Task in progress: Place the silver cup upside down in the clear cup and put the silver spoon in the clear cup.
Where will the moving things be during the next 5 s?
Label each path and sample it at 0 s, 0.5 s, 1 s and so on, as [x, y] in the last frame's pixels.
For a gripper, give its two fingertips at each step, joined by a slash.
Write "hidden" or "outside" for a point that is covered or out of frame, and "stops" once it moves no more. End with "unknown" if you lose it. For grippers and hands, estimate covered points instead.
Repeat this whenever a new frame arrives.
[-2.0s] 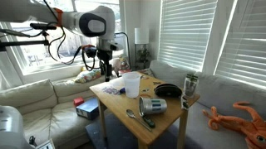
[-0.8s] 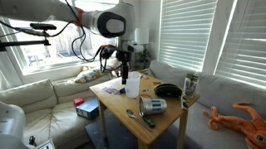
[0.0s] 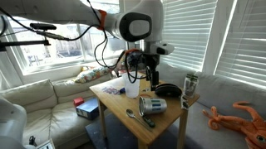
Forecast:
silver cup: [153, 106] [153, 106] [153, 106] [153, 106] [153, 106] [153, 106] [153, 106] [152, 107] [152, 103] [152, 92] [152, 80]
gripper: [152, 90]/[148, 81] [154, 90]/[149, 81] [157, 99]/[149, 88] [163, 105]/[154, 94] [166, 107]/[157, 96] [166, 108]/[157, 97] [166, 111]/[157, 100] [165, 116]/[157, 104] [161, 116]/[155, 106] [161, 112]/[157, 102] [165, 90]/[158, 82]

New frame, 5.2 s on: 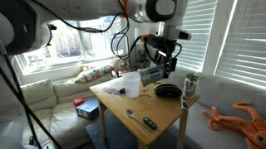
silver cup: [152, 75] [144, 63] [138, 63] [136, 64] [134, 65] [133, 66] [132, 68] [133, 69] [133, 70] [133, 71] [134, 72]
gripper: [165, 78]/[157, 72] [156, 60]/[147, 58] [147, 59]/[139, 57] [147, 56]/[139, 55] [144, 57]/[135, 57] [141, 60]/[132, 59] [140, 61]/[131, 60] [141, 62]/[132, 62] stops

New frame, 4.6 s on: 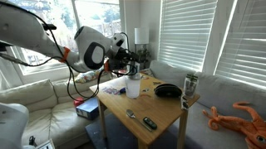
gripper: [140, 62]/[131, 63] [140, 64]/[131, 65] [140, 66]/[132, 67] [142, 67]/[133, 67] [142, 68]/[134, 67] [142, 65]/[133, 65] [144, 59]/[135, 59] [145, 58]/[136, 57] [142, 63]/[133, 60] [134, 75]/[124, 71] [131, 89]/[119, 86]

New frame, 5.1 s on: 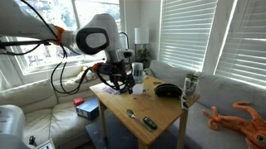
silver spoon: [138, 119] [138, 119] [138, 119] [138, 119] [138, 119] [138, 119] [138, 119] [139, 119] [141, 116] [141, 111] [143, 101]
gripper: [131, 93]/[119, 90] [131, 103]/[119, 101] [132, 108]/[121, 106] [132, 109]/[121, 107] [132, 112]/[121, 109] [131, 113]/[125, 111] [131, 112]/[127, 111] [131, 110]/[130, 110] [134, 105]/[134, 105] [134, 99]/[134, 99] [136, 92]/[135, 92]

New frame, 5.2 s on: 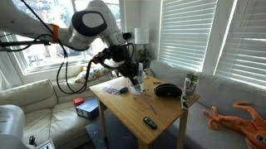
silver cup: [137, 73] [137, 73] [137, 73] [137, 73] [137, 73] [137, 73] [137, 73] [138, 73] [138, 74] [142, 73] [148, 75]
clear plastic cup: [136, 82] [136, 82] [136, 82] [136, 82] [136, 82] [136, 82] [136, 82] [138, 83] [139, 84] [144, 84] [149, 85]
silver spoon: [144, 97] [137, 81] [128, 73] [126, 69] [124, 66] [124, 65] [124, 65] [127, 66] [130, 67] [134, 70] [138, 73]
gripper: [136, 85]/[136, 85] [131, 67]/[131, 67] [121, 58]/[121, 58] [118, 53]/[118, 53] [117, 52]/[117, 52] [117, 51]/[117, 51] [119, 52]/[118, 52] [119, 55]/[119, 54] [124, 59]/[123, 59] [128, 60]/[128, 60] [133, 58]/[133, 58]

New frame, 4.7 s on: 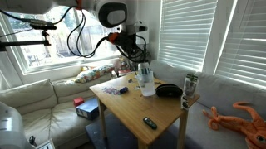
silver cup: [145, 73] [151, 76] [152, 79] [153, 81] [154, 82] [153, 83] [155, 84] [157, 84] [156, 84] [156, 85] [156, 87]
clear plastic cup: [146, 84] [151, 87] [151, 90] [151, 92] [152, 93] [152, 94] [153, 94] [155, 95] [155, 95] [154, 96] [155, 98]
silver spoon: [136, 72] [141, 74] [144, 75] [145, 76] [146, 76] [146, 77] [146, 76] [146, 77] [146, 79] stops
gripper: [130, 59]/[130, 59] [136, 58]/[135, 58] [140, 59]/[139, 59] [141, 60]/[141, 60] [143, 60]/[143, 59] [144, 61]/[144, 61] [144, 60]/[144, 59] [145, 58]/[145, 58] [144, 62]/[144, 62] [146, 63]/[145, 62] [147, 63]/[147, 63]

